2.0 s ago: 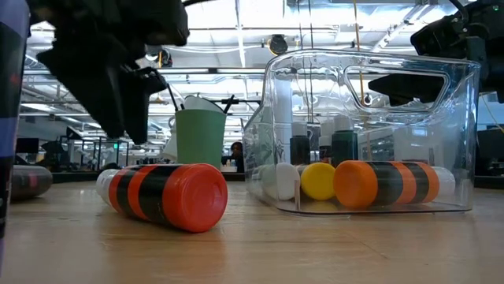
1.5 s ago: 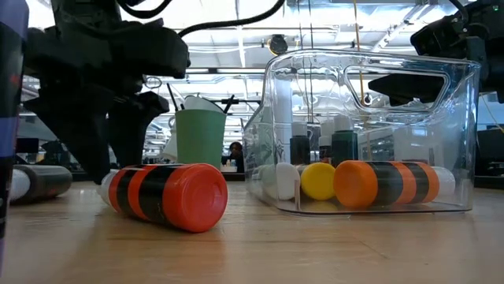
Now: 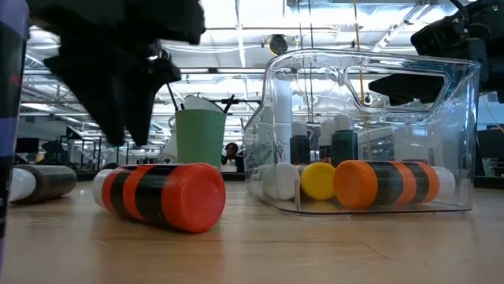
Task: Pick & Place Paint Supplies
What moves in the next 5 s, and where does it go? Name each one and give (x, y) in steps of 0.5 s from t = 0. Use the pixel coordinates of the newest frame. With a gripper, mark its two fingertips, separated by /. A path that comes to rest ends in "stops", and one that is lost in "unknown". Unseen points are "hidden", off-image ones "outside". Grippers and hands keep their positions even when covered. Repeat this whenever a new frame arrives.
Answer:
green paint bottle: hidden hidden hidden (189, 99) (223, 50) (257, 2) hidden hidden hidden (304, 6) (308, 1)
left gripper: (117, 146)/(142, 146) (110, 185)/(147, 182) (121, 193)/(142, 191) (148, 130)/(162, 126) (192, 62)/(203, 60) (230, 9)/(239, 11) outside outside outside outside outside
right gripper: (368, 84)/(370, 88) (368, 85)/(370, 88) (368, 87)/(370, 90) (368, 88)/(370, 91) (367, 66)/(369, 70) (360, 41)/(363, 44) (332, 22)/(337, 26) (303, 4)/(312, 8) (281, 0)/(296, 7) (261, 0)/(283, 10) (264, 0)/(278, 4)

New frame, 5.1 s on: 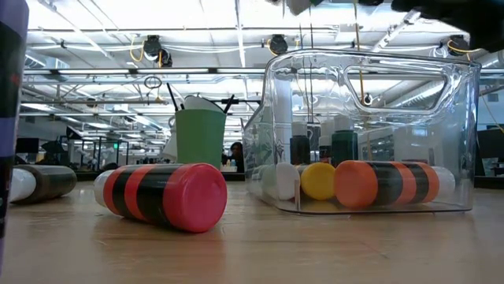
green paint bottle: (309, 0) hidden hidden hidden hidden hidden hidden hidden hidden hidden (292, 105)
right gripper: (265, 0)/(277, 2) outside outside outside outside outside outside outside (385, 14)/(388, 19) (387, 19)/(389, 23) (388, 23)/(390, 27)

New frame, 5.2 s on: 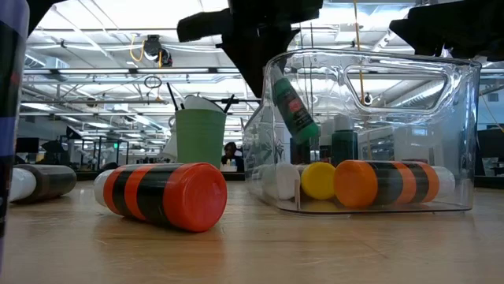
green paint bottle: (292, 105) (269, 125) (276, 139) (293, 143) (295, 149) (298, 151) stops
red paint bottle: (161, 196) (161, 196) (161, 196) (161, 196) (161, 196) (161, 196) (161, 196) (162, 196) (162, 196) (163, 196) (175, 196)
black paint bottle: (300, 151) (301, 151) (309, 151) (323, 152) (320, 152) stops
left gripper: (258, 97)/(276, 88) (245, 114)/(268, 107) (258, 126)/(281, 121) (276, 127)/(293, 121) (281, 114)/(296, 104) (220, 42)/(226, 35) (140, 42)/(144, 38) (142, 86)/(151, 79) (113, 149)/(145, 139) (85, 211)/(139, 200) (103, 207)/(150, 198)
right gripper: (389, 24)/(391, 28) (389, 25)/(391, 29) (389, 25)/(391, 29) (389, 25)/(391, 29) (389, 25)/(391, 29) (389, 28)/(391, 32) (389, 29)/(391, 33) (389, 30)/(391, 34) (389, 33)/(391, 37) stops

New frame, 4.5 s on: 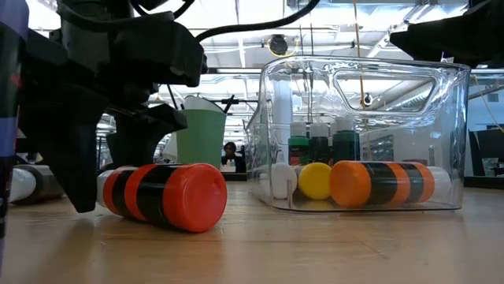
red paint bottle: (163, 196) (175, 196) (169, 191) (210, 89) (265, 17) (302, 28) (308, 41) (309, 43) (334, 33) (372, 0) (367, 1)
left gripper: (85, 211)/(139, 200) (103, 207)/(150, 198) (99, 207)/(131, 200) (162, 108)/(179, 100) (232, 39)/(239, 33) (273, 50)/(280, 44) (277, 63)/(283, 56) (275, 65)/(283, 58) (258, 32)/(265, 29) outside outside
right gripper: (389, 35)/(391, 40) (389, 35)/(391, 40) (389, 35)/(391, 40) (391, 34)/(393, 39) (381, 35)/(384, 44) (341, 29)/(348, 47) (326, 29)/(329, 46) (320, 31)/(324, 44) (345, 24)/(348, 34) outside outside

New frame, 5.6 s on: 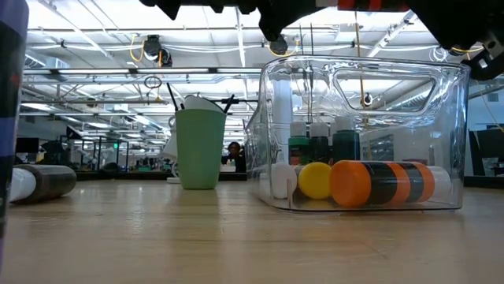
red paint bottle: (362, 2) (357, 3) (354, 4) (322, 7) (278, 25) (270, 99) (273, 143) (277, 150) (280, 154) stops
clear plastic bin: (358, 134) (358, 134) (358, 134) (358, 134) (358, 134) (357, 134) (351, 135) (344, 137) (339, 138) stops
orange paint bottle: (388, 183) (388, 183) (388, 183) (388, 183) (388, 183) (386, 183) (378, 183) (369, 182) (363, 182) stops
yellow paint bottle: (314, 181) (314, 181) (314, 181) (314, 181) (314, 181) (313, 180) (308, 180) (303, 180) stops
white paint bottle: (278, 181) (278, 181) (278, 181) (278, 181) (278, 181) (278, 180) (275, 180) (270, 179) stops
left gripper: (326, 6)/(323, 0) (326, 9)/(322, 1) (327, 12)/(323, 2) outside outside (256, 85)/(263, 77) (261, 121)/(267, 116) (265, 122)/(270, 118) (223, 99)/(231, 100) (113, 40)/(131, 52) (59, 127)/(95, 123)
right gripper: (373, 0)/(379, 4) (369, 0)/(375, 6) (367, 0)/(373, 8) (377, 0)/(382, 7) (390, 3)/(393, 7) (394, 15)/(396, 21) (394, 22)/(395, 28) (394, 23)/(395, 28) (394, 25)/(396, 31) (395, 32)/(396, 37) (394, 34)/(395, 39)

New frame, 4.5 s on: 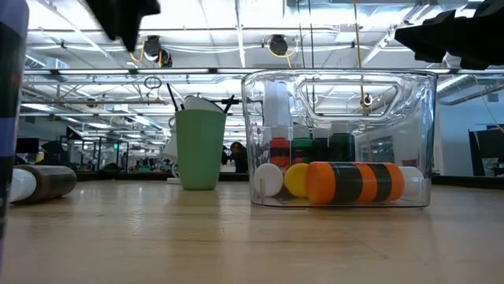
brown paint bottle: (38, 184) (38, 184) (38, 184) (38, 184) (50, 185) (88, 184) (93, 183) (85, 183) (61, 185) (61, 185) (79, 184)
left gripper: (113, 40)/(131, 52) (59, 127)/(95, 123) (35, 141)/(85, 132) (17, 158)/(86, 151) (29, 174)/(89, 167) (67, 180)/(111, 174) (84, 173)/(119, 171) (107, 144)/(136, 150) (67, 130)/(115, 146) (54, 175)/(109, 180) (83, 201)/(119, 199)

